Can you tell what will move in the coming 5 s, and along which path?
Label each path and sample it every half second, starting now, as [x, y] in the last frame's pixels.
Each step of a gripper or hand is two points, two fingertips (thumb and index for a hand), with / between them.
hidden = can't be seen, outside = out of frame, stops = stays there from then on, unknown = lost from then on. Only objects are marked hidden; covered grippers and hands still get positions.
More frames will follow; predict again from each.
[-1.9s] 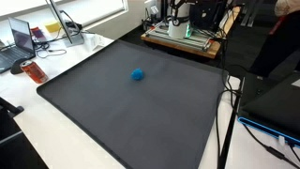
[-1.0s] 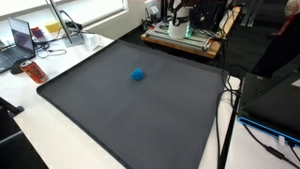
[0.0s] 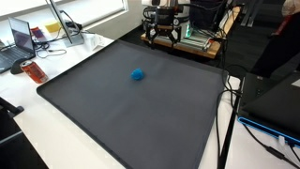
gripper: [153, 49]/[171, 52] [146, 55]/[163, 57] [143, 56]/[159, 57] [142, 58]/[157, 58] [144, 57]/[158, 59] [140, 52]/[153, 57] [150, 41]/[166, 48] [153, 38]/[169, 49] [144, 46]/[160, 58] [132, 59]/[148, 71] [127, 64]/[142, 75]

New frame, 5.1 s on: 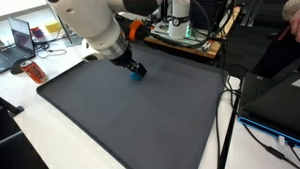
operator's hand: [293, 33]/[298, 40] [279, 21]/[279, 29] [264, 10]/[260, 19] [253, 1]/[249, 8] outside outside outside outside outside outside outside
gripper: [125, 66]/[141, 76] [120, 71]/[135, 77] [117, 73]/[129, 77] [115, 74]/[124, 76] [116, 69]/[125, 70] [118, 59]/[128, 60] [124, 60]/[132, 59] [126, 59]/[132, 58] [126, 55]/[133, 56] [130, 48]/[136, 53] [134, 43]/[141, 49]

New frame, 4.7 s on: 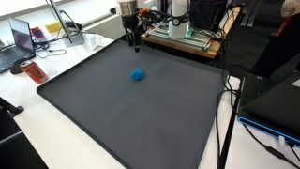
operator's hand: outside outside outside outside outside outside outside [292, 7]/[289, 14] [290, 7]/[286, 15] [286, 4]/[282, 13] [283, 1]/[278, 3]
gripper: [131, 46]/[137, 52] [139, 40]/[146, 47] [145, 37]/[155, 45] [145, 36]/[155, 47] [147, 43]/[159, 55] [141, 55]/[154, 67] [133, 65]/[148, 75] [129, 70]/[144, 78] [130, 73]/[145, 78] stops

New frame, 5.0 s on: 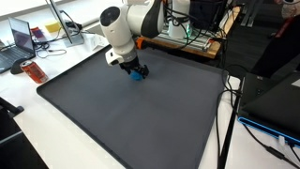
gripper: [130, 73]/[144, 77] [130, 74]/[143, 78] [130, 74]/[143, 76] [131, 73]/[145, 74] [132, 72]/[146, 73] [131, 71]/[145, 73] [131, 71]/[145, 73] [130, 71]/[144, 73] [134, 74]/[143, 75] [136, 75]/[138, 75] [135, 73]/[136, 74]

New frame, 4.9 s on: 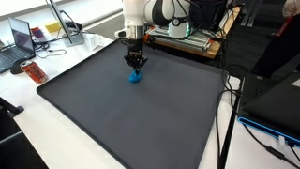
crumpled blue glove: [135, 76] [126, 64] [116, 51] [106, 38] [95, 21] [94, 14] [120, 44] [141, 71] stops
gripper: [136, 74]/[137, 75] [129, 66]/[130, 66] [120, 53]/[121, 53] [108, 36]/[109, 36] [97, 17]/[98, 17] [91, 6]/[92, 7] outside [94, 6]/[117, 10] [105, 33]/[124, 39] [113, 44]/[130, 48] [113, 44]/[129, 48]

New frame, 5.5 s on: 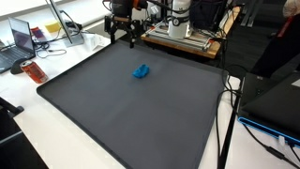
gripper: [114, 44]/[131, 48] [123, 36]/[141, 40] [132, 31]/[148, 38] [139, 40]/[155, 48] [145, 43]/[159, 56] [152, 51]/[165, 66] [154, 65]/[166, 81] [151, 73]/[160, 90] [148, 70]/[155, 87] [144, 70]/[151, 87] [130, 64]/[141, 81]

